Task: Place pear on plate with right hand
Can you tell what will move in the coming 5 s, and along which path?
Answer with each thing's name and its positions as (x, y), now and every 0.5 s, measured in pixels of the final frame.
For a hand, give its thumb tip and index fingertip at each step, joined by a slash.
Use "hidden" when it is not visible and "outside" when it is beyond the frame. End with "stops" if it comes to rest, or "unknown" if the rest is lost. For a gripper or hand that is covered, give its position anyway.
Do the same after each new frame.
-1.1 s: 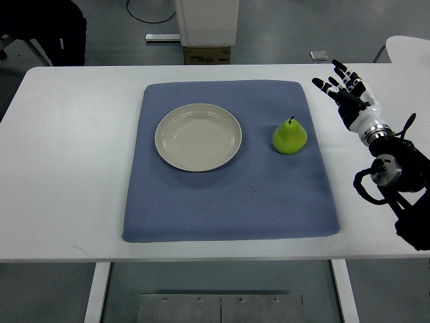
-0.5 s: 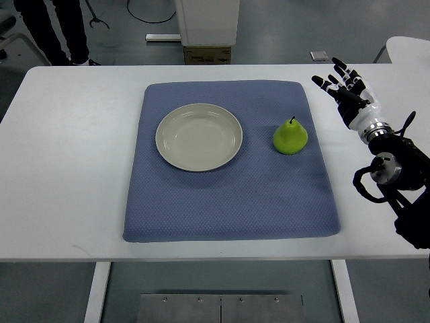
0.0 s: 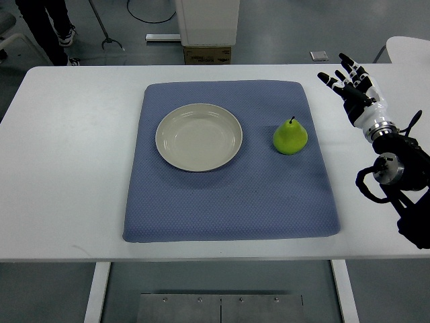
green pear: (290, 137) (290, 137) (290, 137) (290, 137) (290, 137) (290, 137) (290, 137) (290, 137) (288, 138) (284, 127) (280, 115)
black and white robot hand: (318, 75)/(340, 55) (321, 69)/(340, 51) (317, 67)/(336, 48) (311, 72)/(330, 48) (296, 86)/(315, 53) (287, 107)/(304, 70) (277, 124)/(293, 86) (270, 134)/(283, 95) (266, 144)/(279, 105) (264, 135)/(276, 98) (261, 124)/(272, 90)

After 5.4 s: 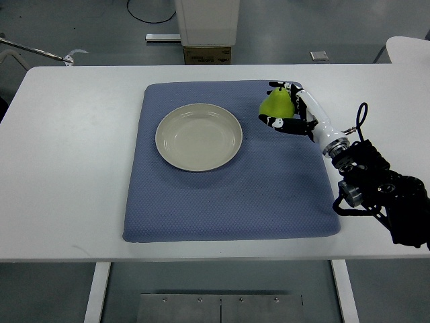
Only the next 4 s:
green pear: (277, 106) (239, 94) (219, 103) (222, 123) (226, 130) (226, 135) (227, 138) stops
black and white robot hand: (259, 116)/(269, 83) (221, 107)/(229, 70) (201, 118)/(205, 79) (205, 137)/(208, 100) (211, 143)/(215, 104) (214, 143)/(218, 99) (217, 139)/(222, 94) (244, 134)/(253, 91) (275, 111)/(294, 74)

